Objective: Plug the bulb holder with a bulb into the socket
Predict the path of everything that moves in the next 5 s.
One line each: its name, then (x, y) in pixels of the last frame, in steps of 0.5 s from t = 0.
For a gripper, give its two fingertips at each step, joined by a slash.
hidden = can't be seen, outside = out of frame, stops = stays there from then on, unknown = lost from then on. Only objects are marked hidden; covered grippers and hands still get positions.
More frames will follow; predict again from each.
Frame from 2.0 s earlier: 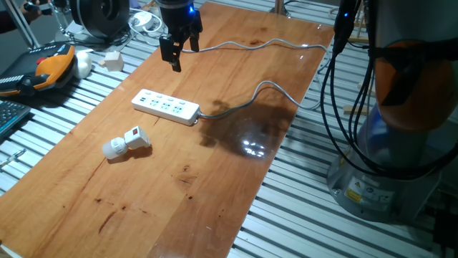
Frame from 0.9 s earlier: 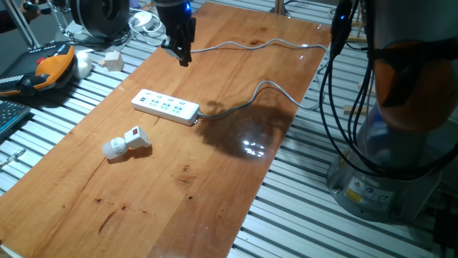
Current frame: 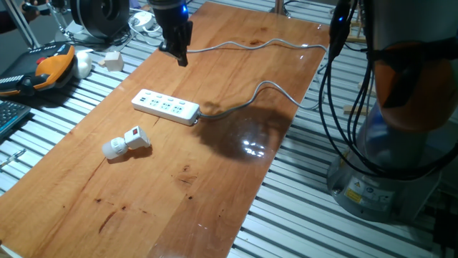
gripper: (183, 63)/(183, 63) (180, 66)/(180, 66) (177, 67)/(177, 67) (176, 68)/(176, 68) (175, 69)/(175, 69) (172, 74)/(172, 74) (168, 83)/(168, 83) (163, 93)/(163, 93) (159, 98)/(159, 98) (157, 100)/(157, 100) (158, 102)/(158, 102)

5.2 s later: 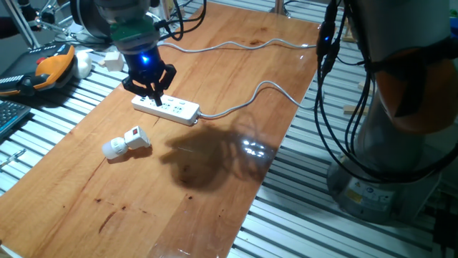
gripper: (157, 102)/(157, 102) (158, 102)/(158, 102) (157, 102)/(157, 102) (155, 103)/(155, 103) (152, 109)/(152, 109) (150, 111)/(150, 111) (145, 118)/(145, 118) (142, 120)/(142, 120) (140, 125)/(140, 125) (136, 130)/(136, 130) (136, 130)/(136, 130)

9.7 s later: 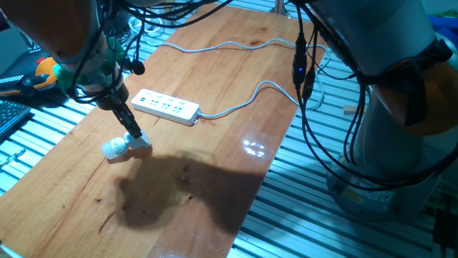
gripper: (131, 125)/(136, 133) (130, 116)/(140, 133) (133, 118)/(138, 133) (133, 119)/(138, 134) (131, 119)/(136, 138) (132, 120)/(136, 140) (132, 123)/(136, 142) stops

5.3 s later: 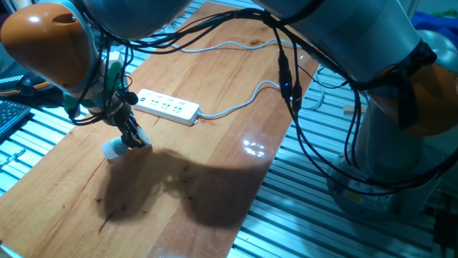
white bulb holder with bulb: (127, 143) (127, 142) (127, 142) (126, 139) (125, 137) (125, 135) (129, 131) (135, 127) (140, 124) (144, 124) (145, 123)
gripper: (137, 130)/(140, 143) (137, 130)/(140, 144) (138, 131)/(142, 142) (137, 125)/(143, 135) (135, 122)/(143, 131) (133, 119)/(143, 126) (134, 116)/(146, 122) (136, 112)/(150, 116) (139, 110)/(153, 113) stops

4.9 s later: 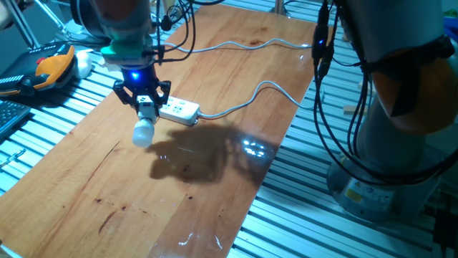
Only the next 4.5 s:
white bulb holder with bulb: (145, 124) (144, 120) (147, 105) (148, 102) (149, 99) (150, 98) stops
gripper: (140, 112)/(155, 112) (140, 107)/(155, 108) (144, 93)/(159, 94) (148, 89)/(161, 92) (149, 88)/(163, 91) (152, 87)/(165, 91) (153, 88)/(166, 92) stops

